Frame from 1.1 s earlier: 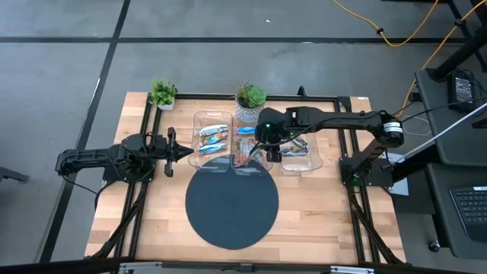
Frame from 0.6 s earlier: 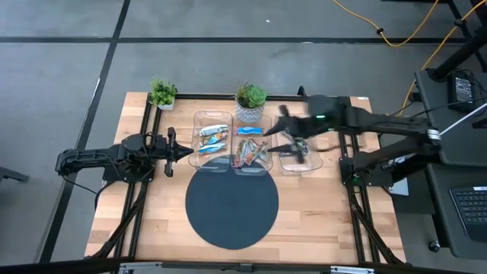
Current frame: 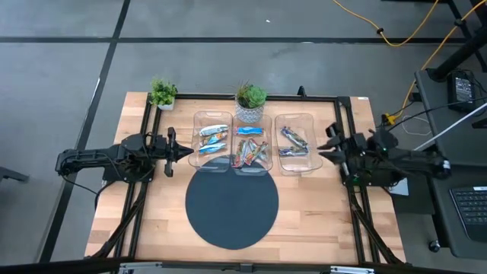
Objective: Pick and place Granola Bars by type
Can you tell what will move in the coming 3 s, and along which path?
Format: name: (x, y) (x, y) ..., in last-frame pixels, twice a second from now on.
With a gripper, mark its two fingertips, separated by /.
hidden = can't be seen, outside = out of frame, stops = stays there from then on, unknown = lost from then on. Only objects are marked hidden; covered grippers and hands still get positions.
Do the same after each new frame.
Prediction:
robot's right gripper: (318, 152)/(317, 147) (310, 159)/(310, 158) (305, 163)/(305, 161) stops

